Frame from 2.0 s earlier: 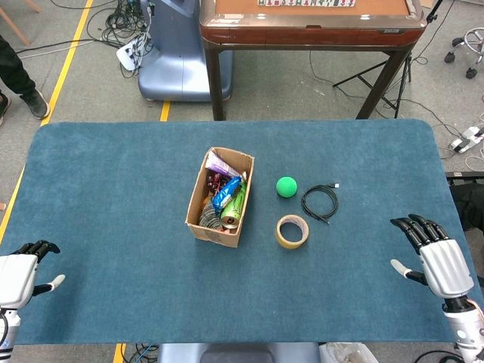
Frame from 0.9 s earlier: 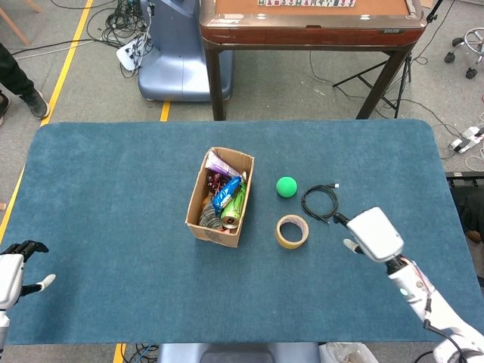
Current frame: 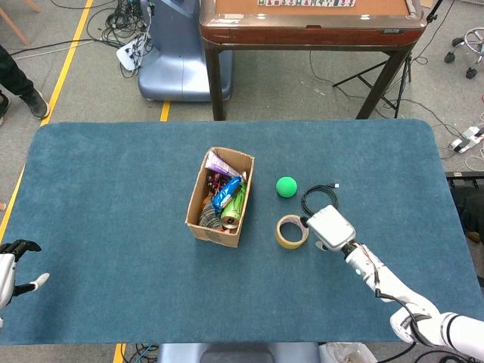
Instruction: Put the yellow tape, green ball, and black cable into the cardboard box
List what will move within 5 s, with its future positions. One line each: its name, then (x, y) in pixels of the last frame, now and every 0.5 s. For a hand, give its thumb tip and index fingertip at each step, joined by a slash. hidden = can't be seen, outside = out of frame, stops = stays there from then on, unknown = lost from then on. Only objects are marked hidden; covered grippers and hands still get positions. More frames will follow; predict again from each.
yellow tape roll: (292, 231) (292, 231) (290, 230) (294, 223) (299, 213) (281, 199) (248, 196) (237, 196) stops
left robot hand: (48, 275)/(40, 250) (43, 274)/(35, 249) (41, 273)/(32, 249) stops
right robot hand: (317, 244)/(306, 226) (309, 245)/(300, 230) (304, 241)/(296, 231) (307, 237)/(300, 227) (314, 230)/(307, 219) (298, 216)/(290, 204) (264, 212)/(255, 199) (253, 216)/(230, 187) (272, 209)/(252, 178) (318, 198)/(309, 172) (327, 193)/(316, 159)

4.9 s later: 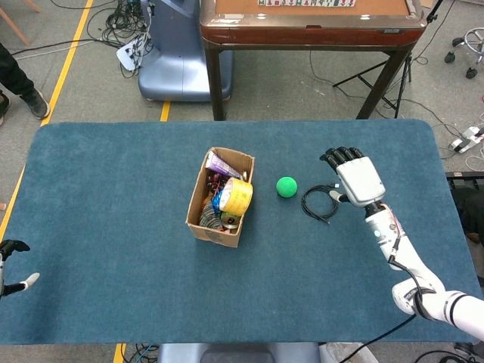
green ball: (287, 187) (287, 187) (287, 187) (287, 187) (287, 187) (288, 187) (293, 173) (287, 160) (263, 155) (236, 162) (235, 169)
left robot hand: (39, 274)/(29, 250) (35, 273)/(25, 249) (32, 273)/(22, 249) (29, 273)/(18, 249) stops
right robot hand: (331, 193)/(321, 159) (311, 196)/(297, 162) (296, 199)/(281, 166) (292, 201)/(278, 169) (291, 200)/(282, 174) (293, 197)/(285, 175) (298, 185)/(291, 159) (293, 173)/(285, 145) (270, 168)/(260, 140) (256, 172)/(240, 136) (259, 177)/(239, 135)

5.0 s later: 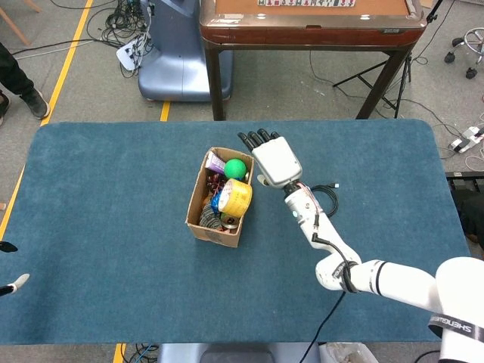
right robot hand: (259, 177)/(239, 135) (315, 197)/(299, 162) (342, 214)/(330, 187) (342, 224)/(334, 200) (342, 226)/(336, 204) (345, 222)/(338, 202) (342, 218)/(333, 202) (337, 218)/(328, 204) (334, 218)/(326, 207) (333, 217)/(327, 209) (335, 218)/(329, 211)

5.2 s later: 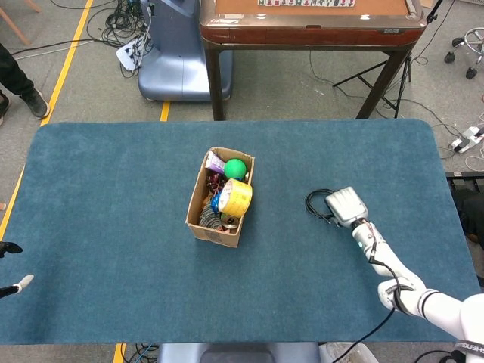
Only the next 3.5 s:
coiled black cable: (324, 205) (328, 194) (312, 177) (268, 173) (245, 166) (241, 169) stops
right robot hand: (336, 219)/(330, 211) (342, 212)/(334, 205) (328, 197)/(320, 191) (286, 192)/(277, 184) (261, 186)/(253, 176) (254, 186)/(239, 159) (271, 191)/(253, 156) (334, 210)/(323, 173)

